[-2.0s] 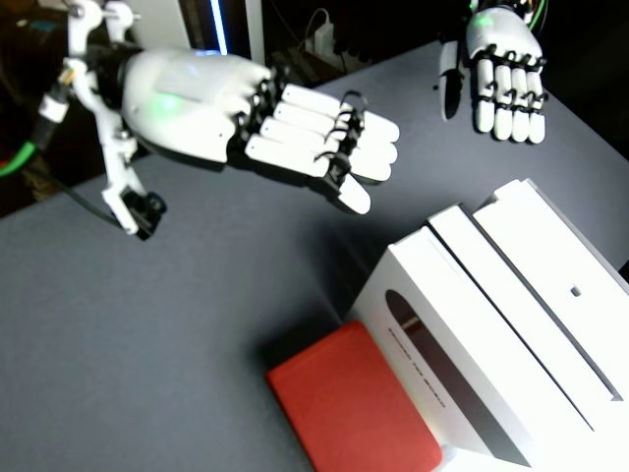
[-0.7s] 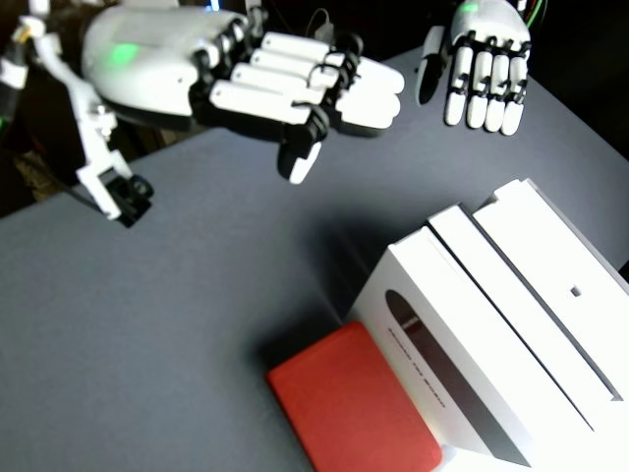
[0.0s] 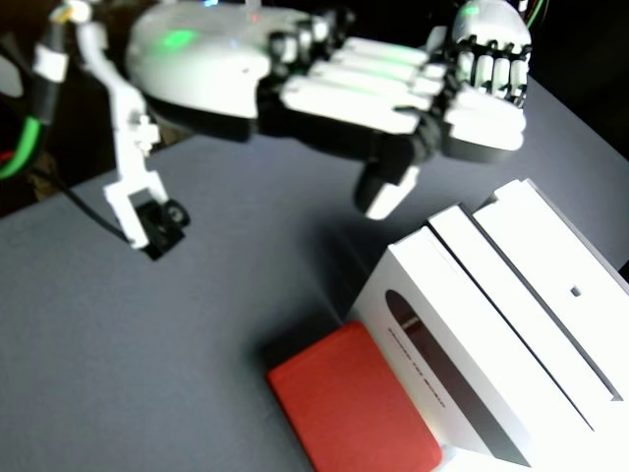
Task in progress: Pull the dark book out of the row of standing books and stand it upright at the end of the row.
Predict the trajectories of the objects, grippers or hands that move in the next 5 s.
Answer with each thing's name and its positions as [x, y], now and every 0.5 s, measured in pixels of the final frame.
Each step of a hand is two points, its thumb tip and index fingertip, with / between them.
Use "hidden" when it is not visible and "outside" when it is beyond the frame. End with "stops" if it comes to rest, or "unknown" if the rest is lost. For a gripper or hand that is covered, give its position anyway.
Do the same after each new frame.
dark hardcover book: [493, 326] [493, 326] [493, 326] [493, 326] [493, 324] [489, 312] [480, 292] [463, 262] [437, 239] [419, 227] [429, 250]
left robot hand: [339, 128] [378, 157] [401, 165] [412, 179] [410, 184] [406, 167] [388, 143] [370, 120] [351, 97] [337, 94] [327, 98]
right robot hand: [425, 98]/[457, 124] [425, 103]/[456, 128] [425, 103]/[456, 128] [424, 104]/[455, 130] [424, 105]/[453, 133] stops

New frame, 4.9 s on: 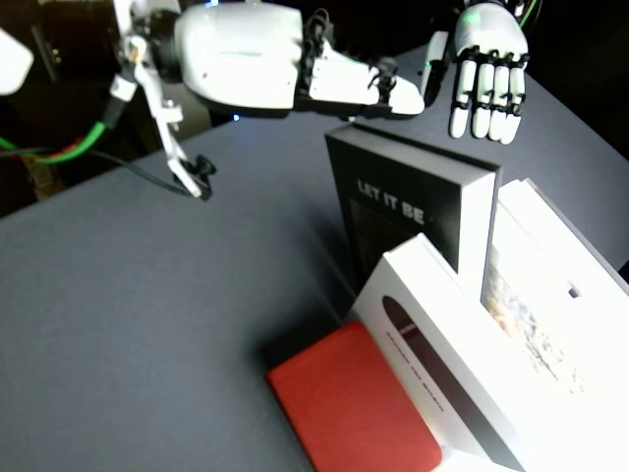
dark hardcover book: [414, 231] [490, 325] [488, 327] [486, 328] [486, 328] [486, 328] [486, 328] [486, 328] [486, 328] [486, 328] [483, 323]
left robot hand: [329, 96] [319, 103] [317, 103] [310, 91] [314, 99] [335, 139] [351, 187] [370, 197] [373, 198] [366, 202] [351, 198]

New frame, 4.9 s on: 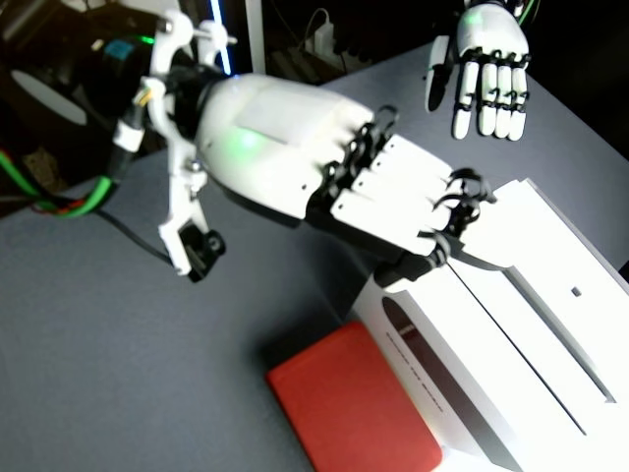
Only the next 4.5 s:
dark hardcover book: [486, 328] [469, 303] [452, 277] [424, 242] [403, 223] [384, 211] [383, 229] [382, 243] stops
left robot hand: [354, 205] [342, 171] [330, 138] [314, 96] [307, 90] [297, 98] [288, 112] [273, 111] [246, 106] [190, 81]
right robot hand: [429, 111]/[459, 139] [430, 111]/[461, 137] [431, 111]/[464, 136] [431, 109]/[467, 135] [430, 109]/[468, 135] [431, 108]/[470, 134] [432, 108]/[470, 133] [431, 107]/[470, 133] [435, 106]/[478, 126] [455, 78]/[535, 75]

